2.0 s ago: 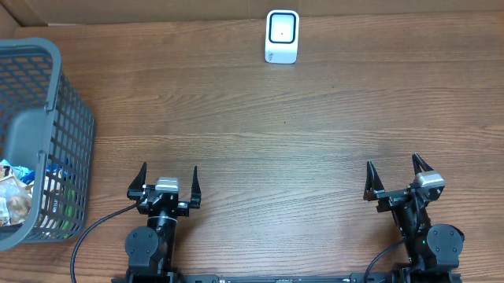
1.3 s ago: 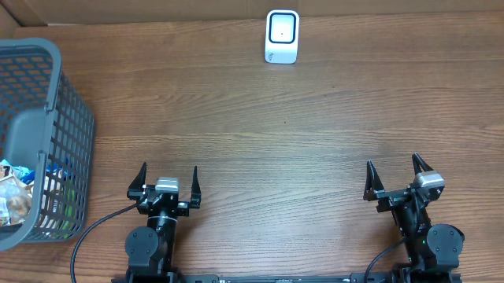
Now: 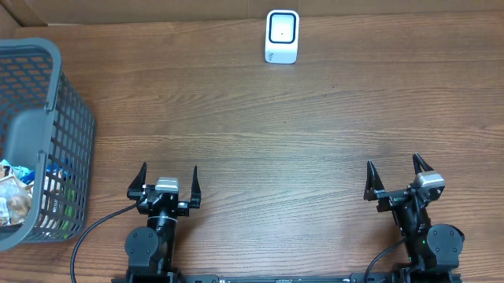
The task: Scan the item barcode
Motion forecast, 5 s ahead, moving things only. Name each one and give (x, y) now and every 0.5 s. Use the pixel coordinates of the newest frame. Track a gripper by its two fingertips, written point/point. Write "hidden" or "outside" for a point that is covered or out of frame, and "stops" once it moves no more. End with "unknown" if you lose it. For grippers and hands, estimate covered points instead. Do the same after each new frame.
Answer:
robot's left gripper: (144, 166)/(188, 168) (145, 165)/(188, 167) (137, 167)/(185, 171) (126, 138)/(179, 143) (149, 95)/(197, 99) (184, 101)/(222, 102) (60, 86)/(99, 61) outside outside (2, 218)/(16, 179) (28, 223)/(38, 193)
robot's right gripper: (370, 162)/(412, 154) (373, 160)/(416, 153) (389, 152)/(432, 149) (402, 119)/(448, 121) (398, 63)/(445, 71) (374, 71)/(414, 75) (369, 83)/(408, 88) (366, 87)/(403, 91) (364, 90)/(400, 94) stops

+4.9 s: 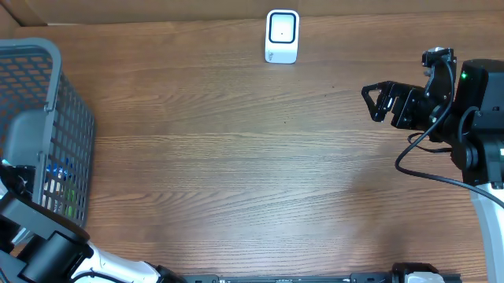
beige snack pouch: (14, 197) (14, 197) (3, 168) (35, 90) (132, 93) (227, 123) (244, 135) stops
robot's left gripper: (26, 225)/(38, 190) (33, 204)/(34, 203) outside outside (145, 71)/(146, 70) (228, 122)/(228, 122) (226, 136)/(250, 136) (186, 63)/(225, 55) outside outside outside/(5, 163)
robot's right gripper: (363, 91)/(400, 95) (363, 91)/(400, 96) (363, 92)/(400, 97) (363, 94)/(399, 98) (363, 97)/(399, 102) (361, 97)/(397, 103) (360, 97)/(395, 103) (360, 97)/(395, 103) (359, 98)/(395, 104) (359, 102)/(395, 109) (359, 103)/(395, 110)

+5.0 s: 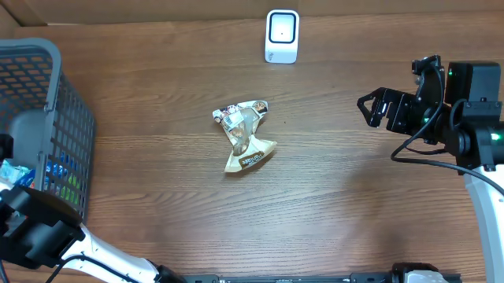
green candy bag: (54, 201) (54, 201) (54, 203) (53, 194) (51, 165) (61, 145) (61, 145) (60, 146) (57, 145) (53, 138) (24, 108)
blue cookie packet: (31, 184) (31, 184) (33, 184) (38, 177) (49, 159) stops
robot's left gripper: outside/(5, 163) (22, 203)/(29, 176) (37, 195)/(38, 189) (38, 181)/(38, 181) (23, 147)/(24, 147) outside outside (21, 152)/(42, 123) (55, 160)/(72, 139) (63, 152)/(63, 152) (8, 111)/(8, 111)

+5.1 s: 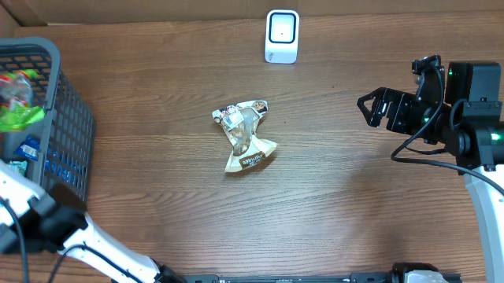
beige snack pouch: (244, 136) (244, 136) (244, 136) (246, 139) (252, 156) (255, 163) stops
green candy bag: (17, 101) (75, 70) (213, 92) (249, 125) (243, 146) (240, 155) (231, 159) (220, 158) stops
robot's left gripper: outside (61, 48)/(61, 48) (207, 85)/(207, 85) (241, 123)/(241, 123) (225, 153)/(244, 148) (187, 96)/(217, 87) (46, 102)/(73, 77) outside (8, 169)/(21, 144) (41, 172)/(55, 152) (54, 173)/(56, 171)

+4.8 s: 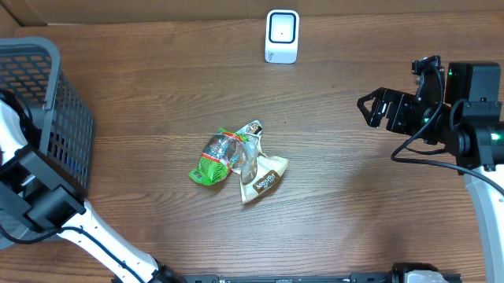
green candy bag: (217, 157) (217, 157) (217, 157) (217, 157) (217, 157) (215, 158) (207, 156) (202, 154) stops
blue cookie packet: hidden hidden hidden (35, 108) (157, 100) (226, 138) (237, 160) stops
robot's left gripper: (47, 183)/(60, 164) (55, 172)/(55, 171) (37, 148)/(37, 147) (16, 107)/(16, 106) (159, 101)/(159, 101) (229, 149)/(230, 149) (223, 155)/(236, 154) (127, 91)/(153, 79) outside outside outside/(11, 140)

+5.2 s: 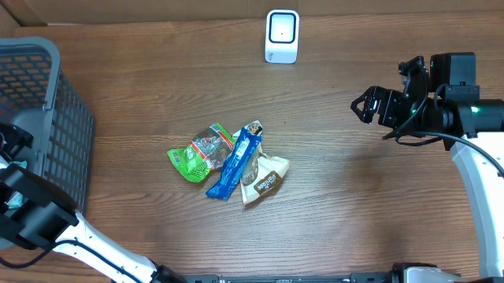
pale teal packet: (9, 185) (9, 185) (9, 185) (11, 184) (16, 182) (16, 182) (15, 182) (16, 182) (22, 181) stops
robot's left gripper: outside/(22, 151) (1, 194)/(25, 169) (8, 194)/(25, 179) (39, 179)/(39, 179) (50, 156)/(77, 137) (11, 157)/(46, 141) (1, 180)/(36, 167) (22, 182)/(22, 182) (55, 164)/(55, 164) (50, 155)/(75, 140) (16, 177)/(49, 159)

